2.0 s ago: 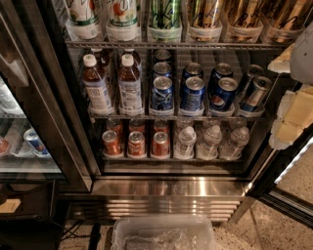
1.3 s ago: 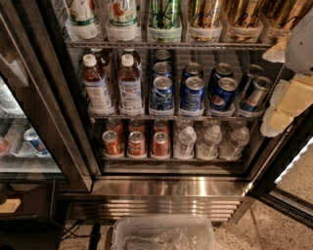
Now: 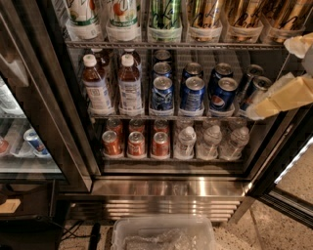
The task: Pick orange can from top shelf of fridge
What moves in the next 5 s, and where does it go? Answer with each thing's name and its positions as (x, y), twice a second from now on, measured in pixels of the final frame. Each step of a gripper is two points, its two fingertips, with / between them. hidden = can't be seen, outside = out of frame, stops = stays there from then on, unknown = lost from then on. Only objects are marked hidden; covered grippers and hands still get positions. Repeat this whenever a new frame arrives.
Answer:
robot gripper: (250, 114)/(286, 43) (242, 101)/(283, 31) (234, 88)/(281, 19) (229, 79)/(287, 19) (224, 71)/(292, 19) (221, 64)/(296, 19) (220, 60)/(295, 19) (218, 49)/(295, 12) (223, 38)/(291, 8) (230, 28)/(285, 6) (238, 19)/(279, 4)

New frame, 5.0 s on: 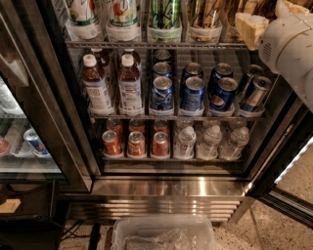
orange LaCroix can: (246, 15) (246, 15) (246, 15) (246, 15) (246, 15) (246, 15) (246, 15) (247, 11) (253, 4) (256, 1) (255, 1)
robot gripper: (238, 19)/(279, 4) (236, 17)/(278, 4) (234, 16)/(282, 3) (230, 12)/(271, 2) (228, 11)/(267, 2) (227, 11)/(266, 2) (226, 10)/(264, 2) (228, 8)/(265, 1) (232, 2)/(269, 0) (237, 0)/(274, 0) (235, 0)/(271, 0)

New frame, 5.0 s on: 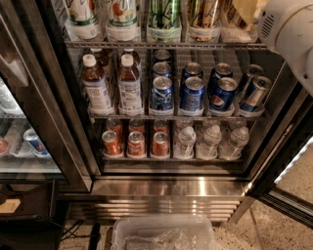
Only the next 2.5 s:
orange LaCroix can: (255, 1) (251, 10) (246, 18) (234, 45) (222, 73) (213, 91)
robot gripper: (235, 0)/(271, 0) (231, 6)/(264, 2) (226, 11)/(256, 5) (214, 43)/(242, 34) (201, 76)/(228, 63) (192, 97)/(219, 83)

